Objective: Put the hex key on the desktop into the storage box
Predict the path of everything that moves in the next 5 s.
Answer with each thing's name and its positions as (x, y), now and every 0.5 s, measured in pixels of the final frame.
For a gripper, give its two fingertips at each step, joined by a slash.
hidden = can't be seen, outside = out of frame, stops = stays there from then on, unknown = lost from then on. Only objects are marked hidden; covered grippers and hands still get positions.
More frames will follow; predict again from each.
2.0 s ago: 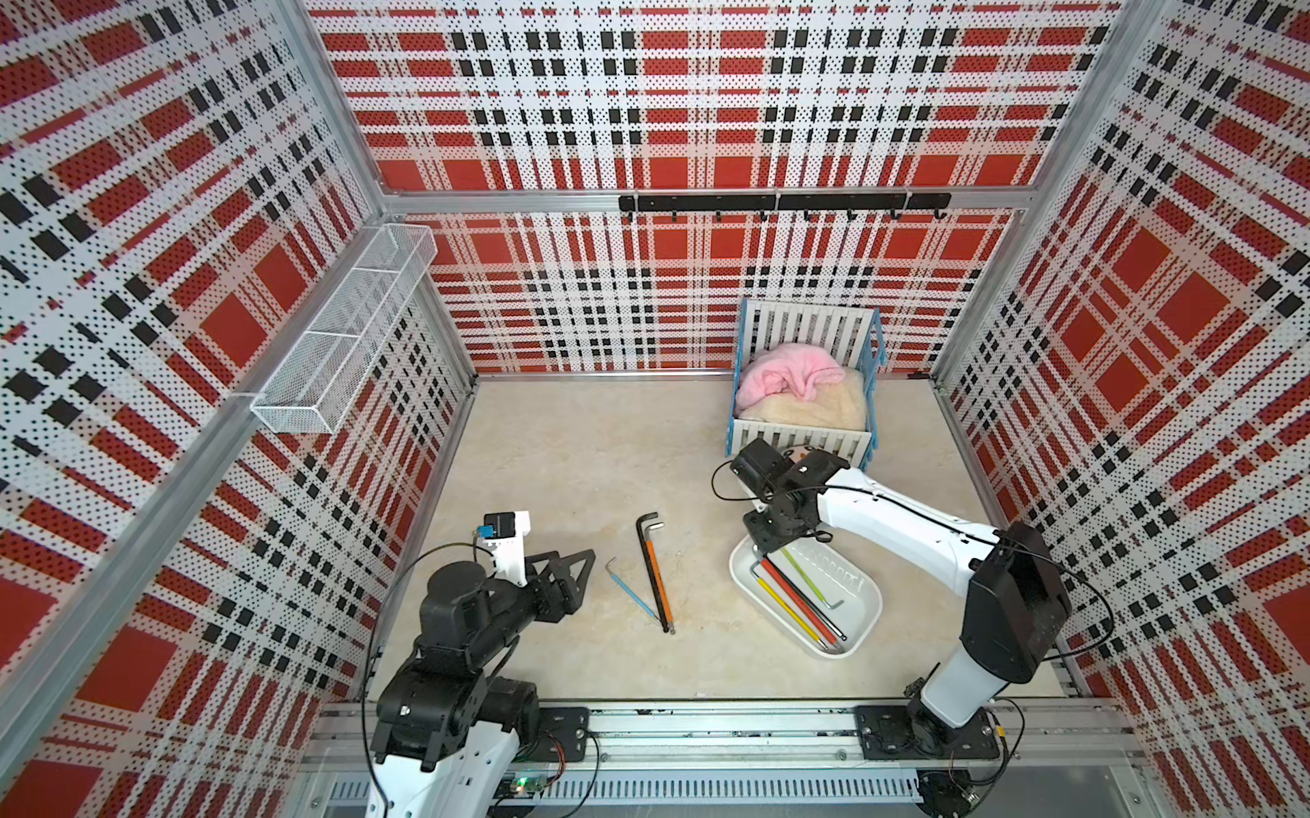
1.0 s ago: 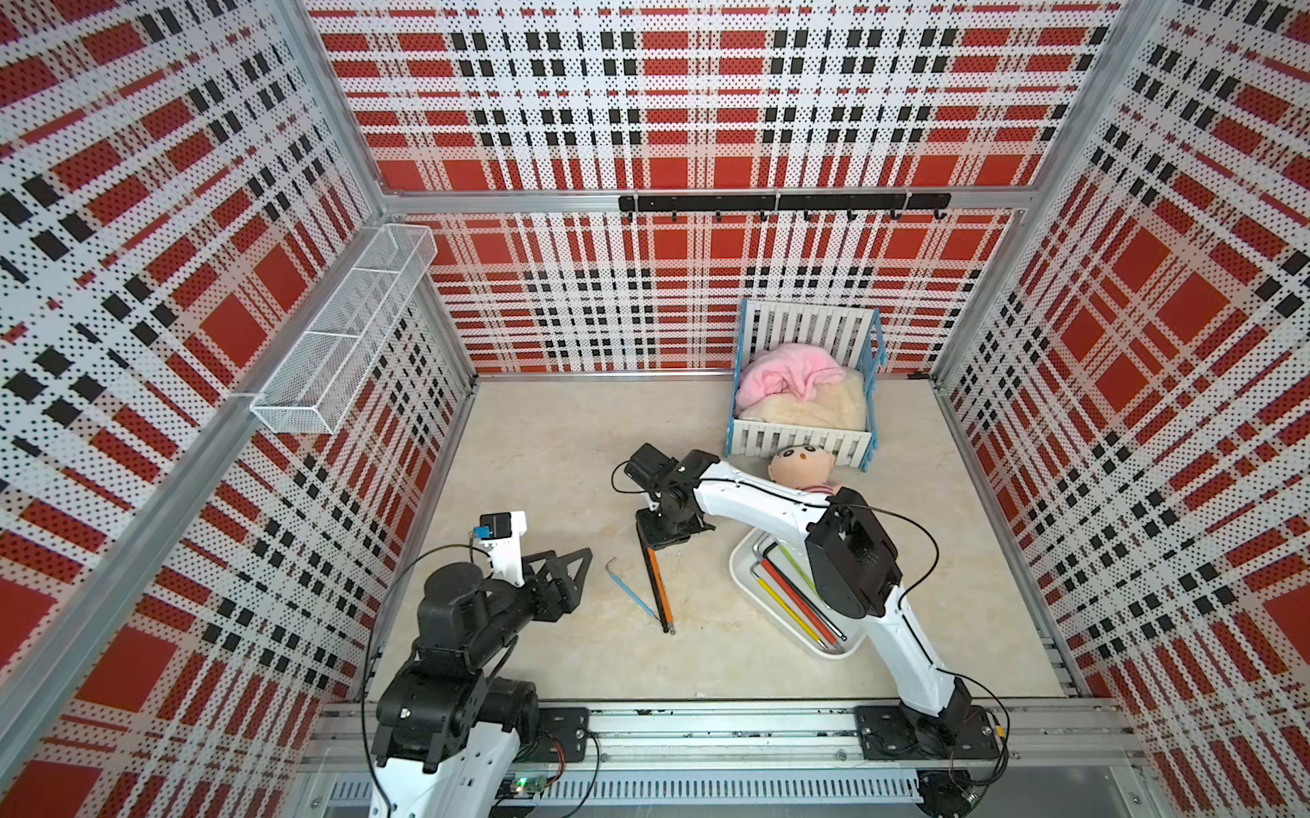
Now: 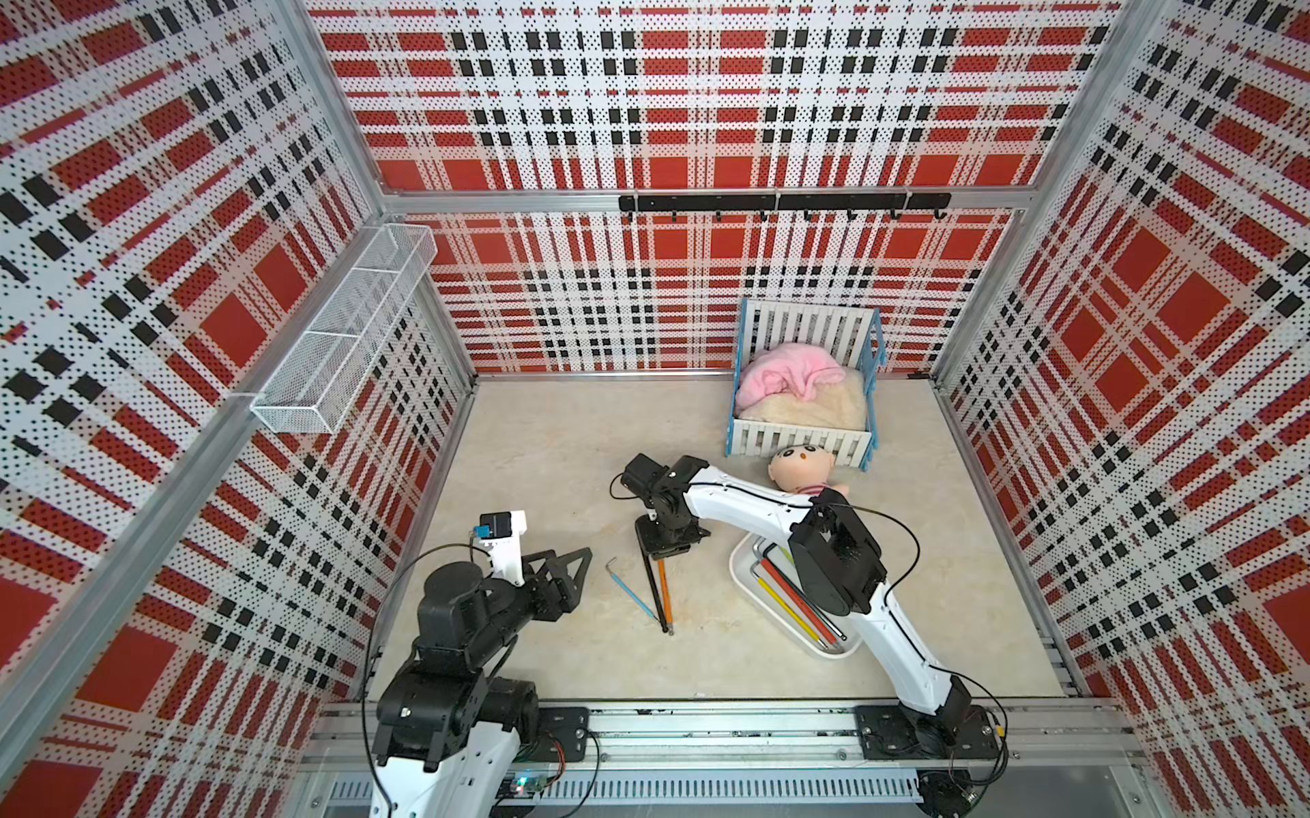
orange hex key: (663, 577) (670, 577) (675, 577) (676, 575) (682, 566) (696, 543) (756, 549) (801, 575) (809, 587) stops
robot's right gripper: (655, 558)/(666, 556) (664, 557)/(674, 554) (667, 556)/(673, 555) (667, 555)/(673, 554) (672, 545)/(678, 544) (679, 514)/(685, 513) (734, 500)/(740, 498) (771, 543)/(776, 539) (780, 565)/(784, 561) stops

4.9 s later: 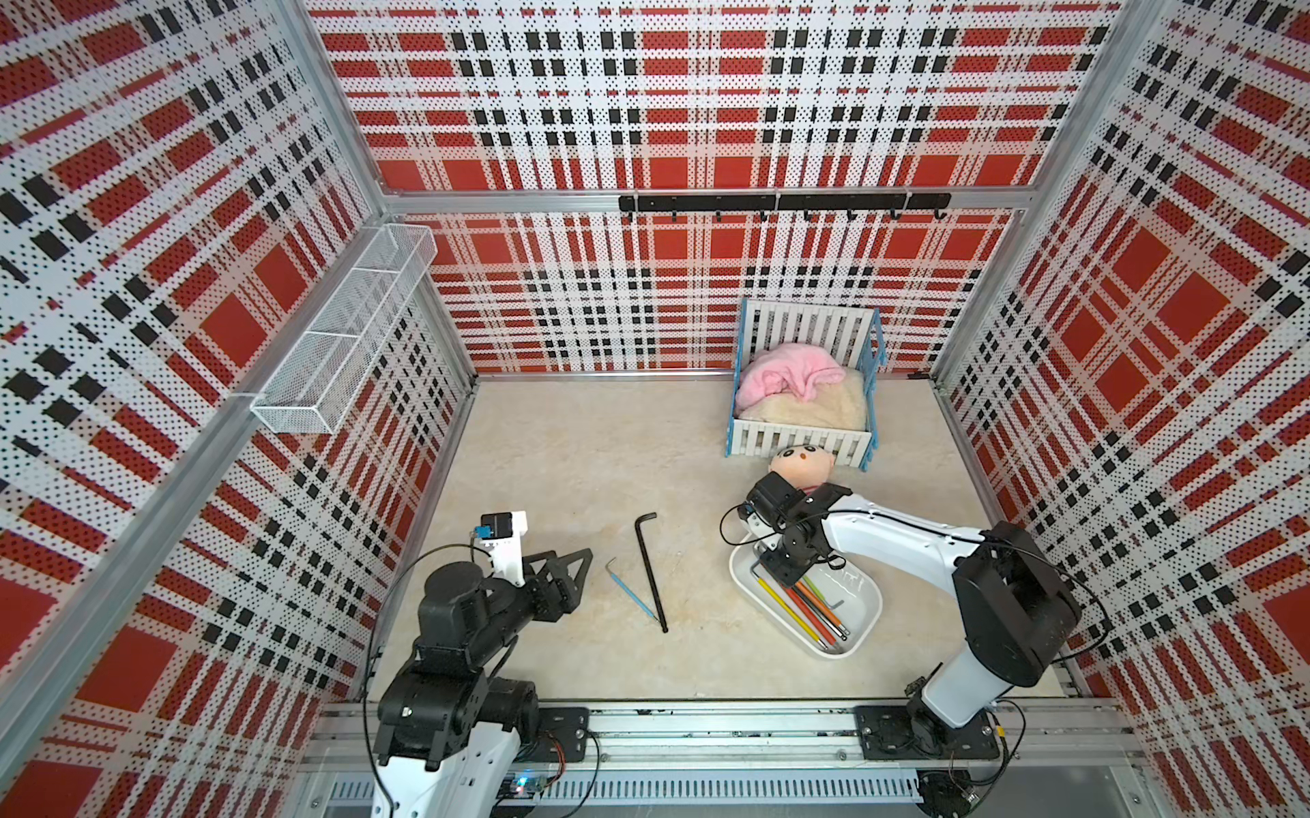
robot's right gripper: (782, 571)/(786, 567) (781, 573)/(787, 568) (775, 558)/(786, 550) (732, 527)/(748, 518) (649, 532)/(667, 526) (632, 546)/(651, 542) (634, 549)/(649, 545) (644, 546)/(653, 543) (646, 546)/(651, 545) (648, 545)/(653, 543) (647, 521)/(653, 519)

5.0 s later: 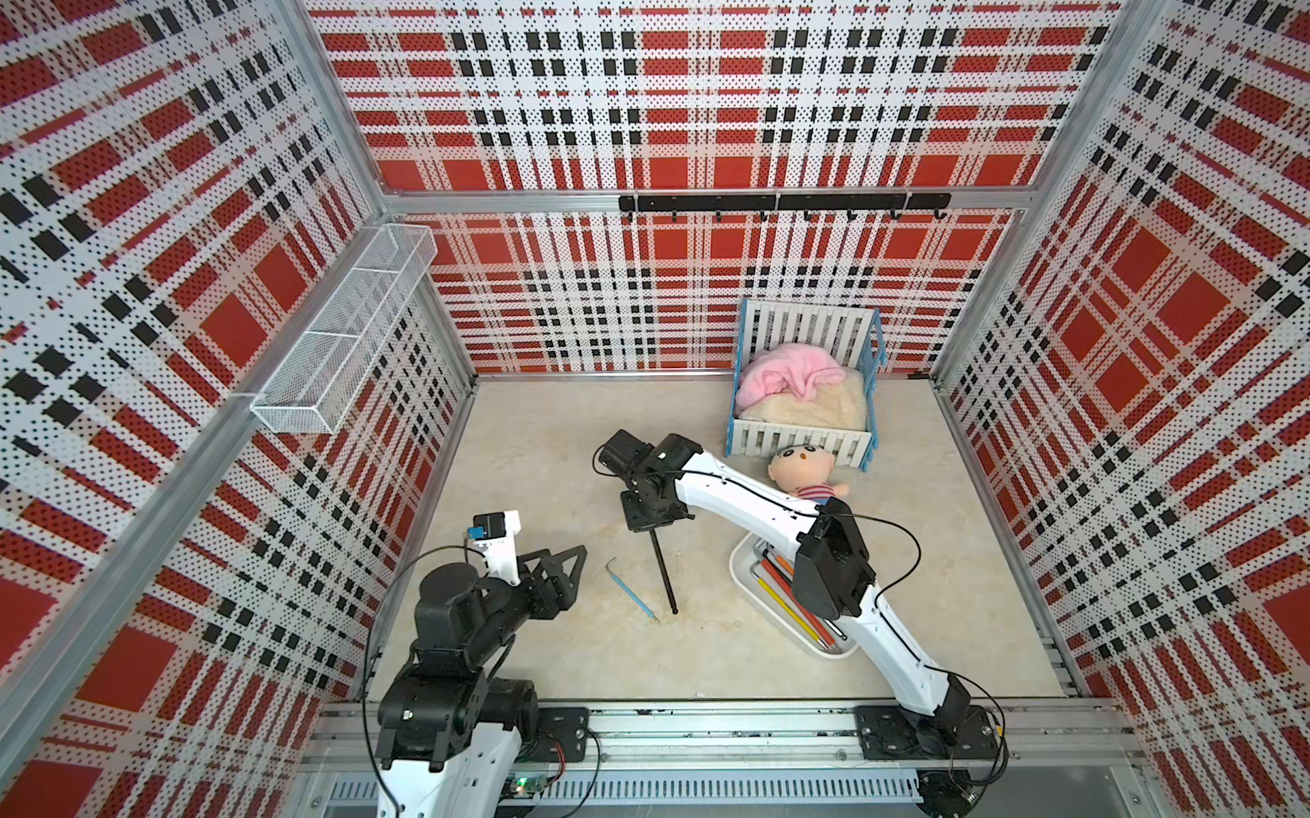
black hex key: (657, 550) (684, 540) (764, 560) (787, 573) (797, 583) stops
robot's right gripper: (647, 521)/(653, 519) (673, 507)/(678, 506) (738, 503)/(744, 501) (766, 542)/(770, 539) (769, 552)/(773, 548) (770, 572)/(774, 568) (768, 577)/(772, 573) (759, 571)/(769, 560) (735, 549)/(749, 537) (651, 556)/(666, 542) (619, 567)/(634, 555)

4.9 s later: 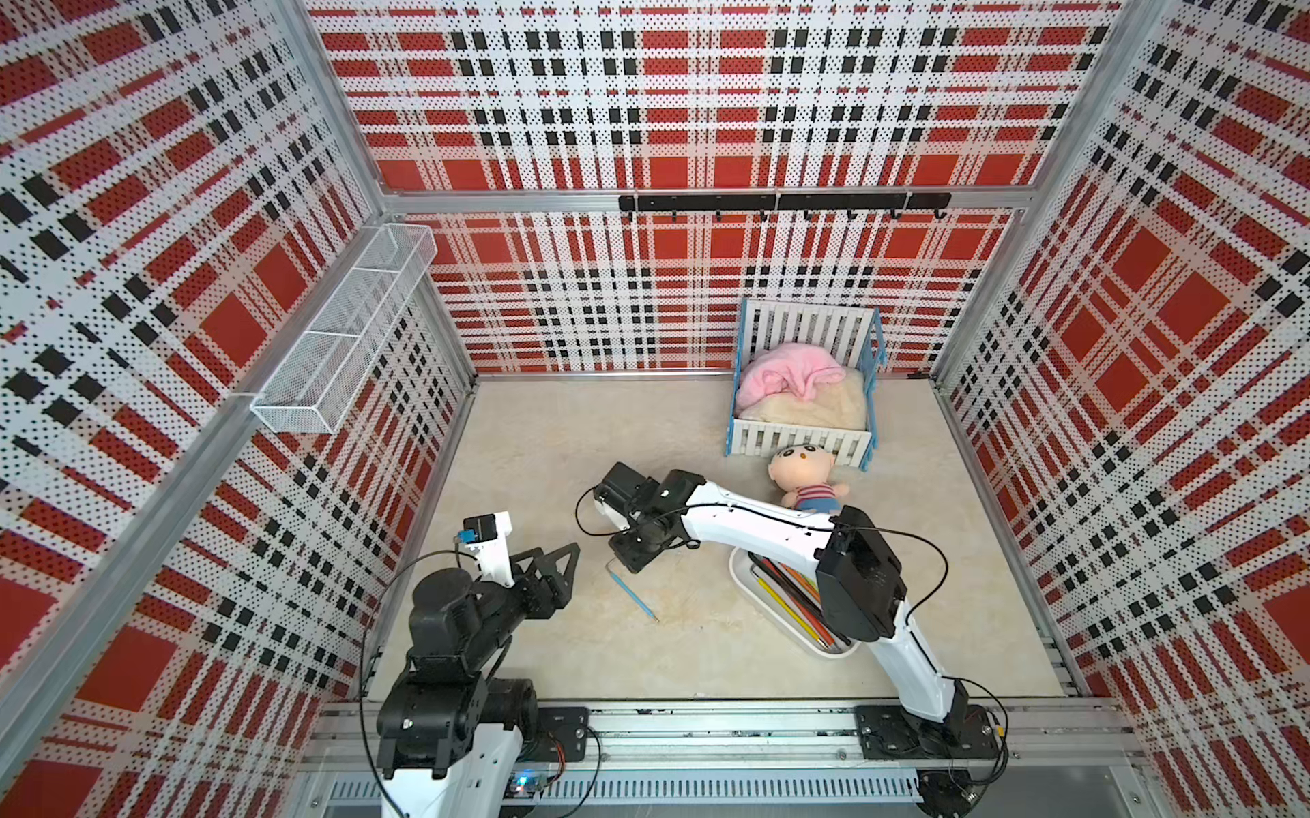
small blue hex key: (631, 589) (631, 589) (631, 591) (631, 592) (631, 592) (647, 562) (693, 539) (779, 572) (807, 591) stops
robot's right gripper: (622, 564)/(637, 552) (611, 588)/(623, 576) (620, 593)/(630, 583) (623, 590)/(626, 587) (623, 589)/(625, 587) (625, 553)/(627, 552) (680, 519)/(683, 517) (763, 550)/(766, 548) (786, 570)/(788, 568) stops

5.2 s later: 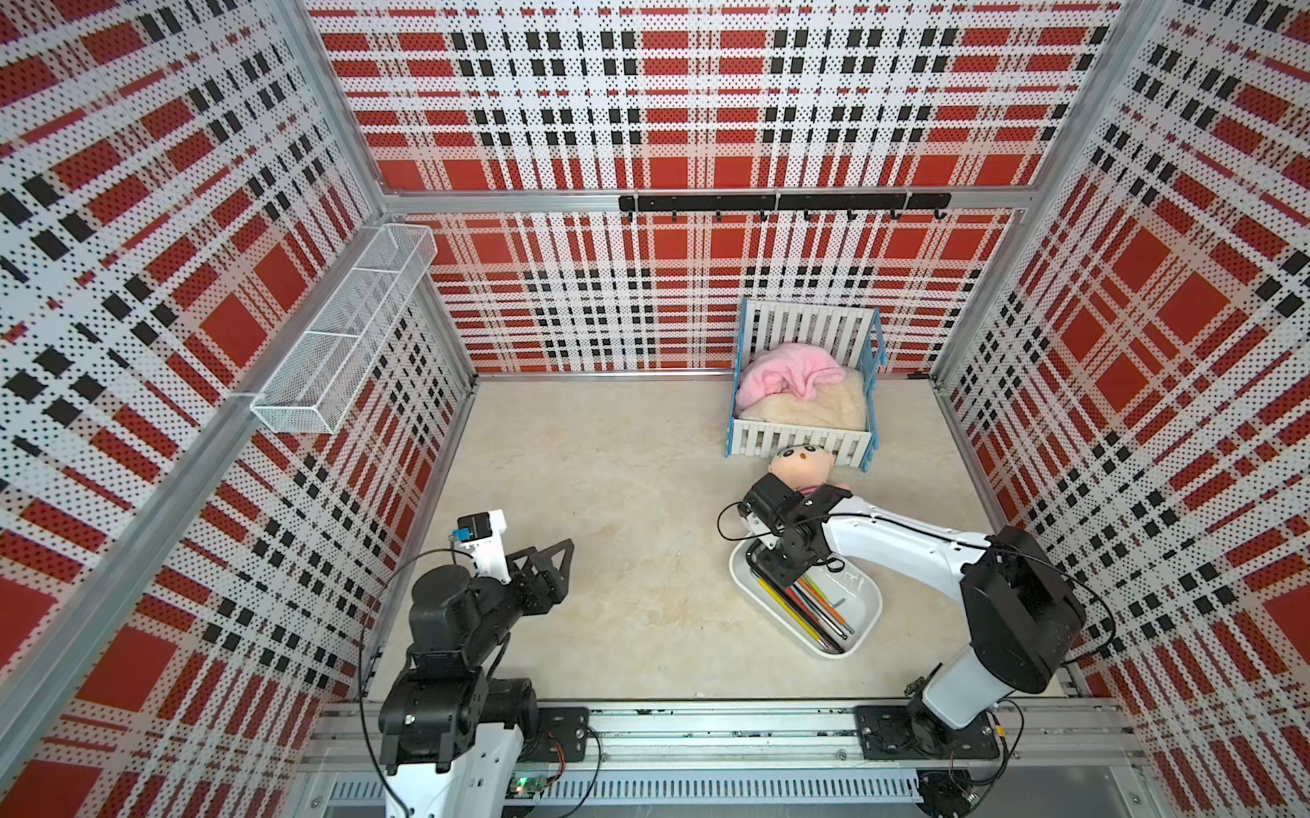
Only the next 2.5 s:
robot's left gripper: (535, 550)/(571, 544) (519, 495)/(563, 473) (503, 487)/(556, 464) (497, 487)/(548, 470) (485, 498)/(537, 478) (485, 491)/(536, 471)
robot's right gripper: (777, 573)/(788, 564) (805, 431)/(859, 428) (887, 456)/(946, 472) (867, 489)/(921, 495) (859, 486)/(911, 490) (863, 474)/(915, 480)

